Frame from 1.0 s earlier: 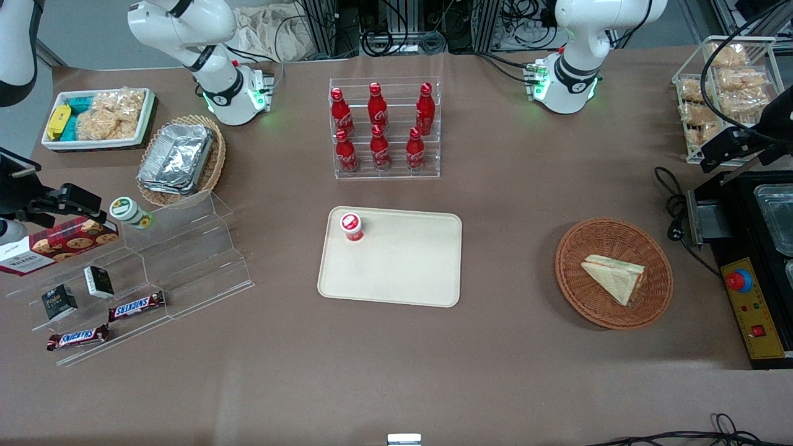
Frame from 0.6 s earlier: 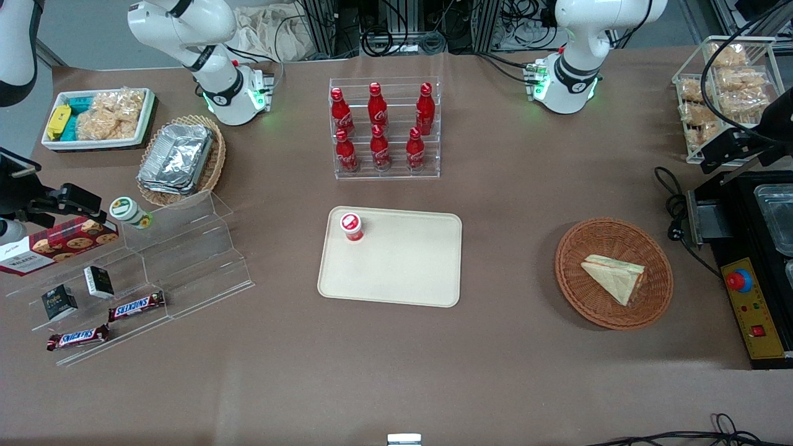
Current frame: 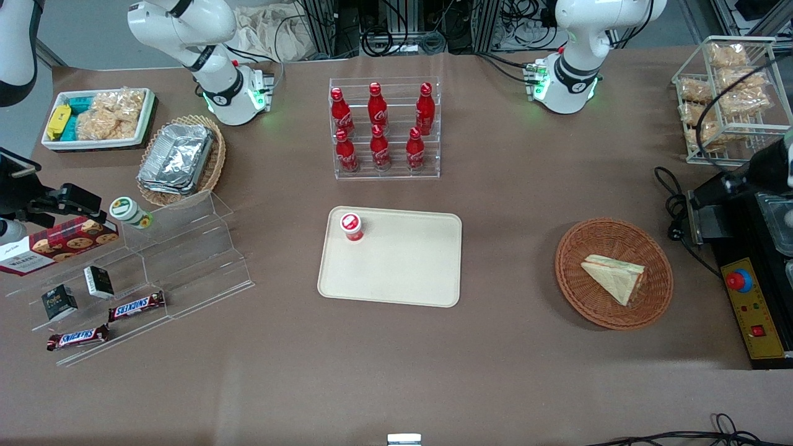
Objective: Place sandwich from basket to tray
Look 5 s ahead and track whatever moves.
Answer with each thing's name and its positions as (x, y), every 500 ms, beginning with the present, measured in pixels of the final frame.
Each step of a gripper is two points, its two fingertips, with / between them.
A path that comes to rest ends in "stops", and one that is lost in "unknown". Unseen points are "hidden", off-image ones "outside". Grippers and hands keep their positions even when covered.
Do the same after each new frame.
wrapped triangular sandwich: (616, 278) (616, 278) (616, 278) (616, 278) (623, 267) (649, 237) (667, 202) (569, 177) (493, 187) hidden hidden
gripper: (696, 214)/(737, 203) (661, 269)/(688, 252) (640, 293)/(661, 274) (628, 298)/(646, 279) (628, 295)/(635, 287) (662, 278)/(668, 275) (683, 214)/(691, 212) (563, 169)/(571, 166) (474, 220)/(481, 218) (438, 252)/(443, 250) (433, 258)/(438, 257)

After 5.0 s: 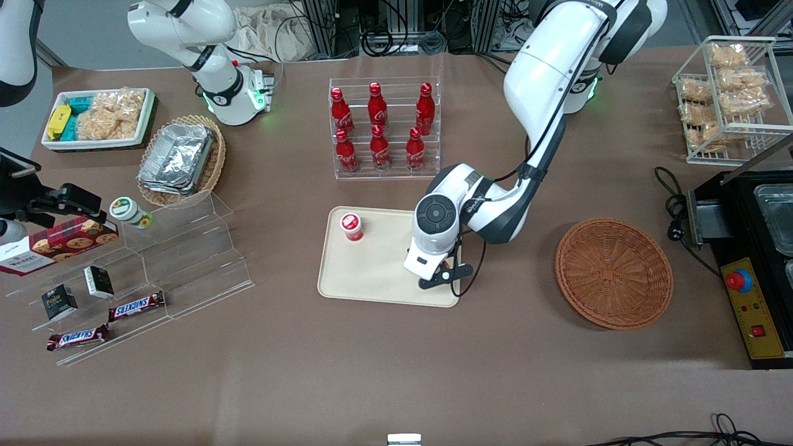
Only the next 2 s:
gripper: (432, 259)/(438, 257) (421, 269)/(445, 259) (448, 267)/(481, 244) (552, 271)/(584, 241) (638, 250)/(679, 228)

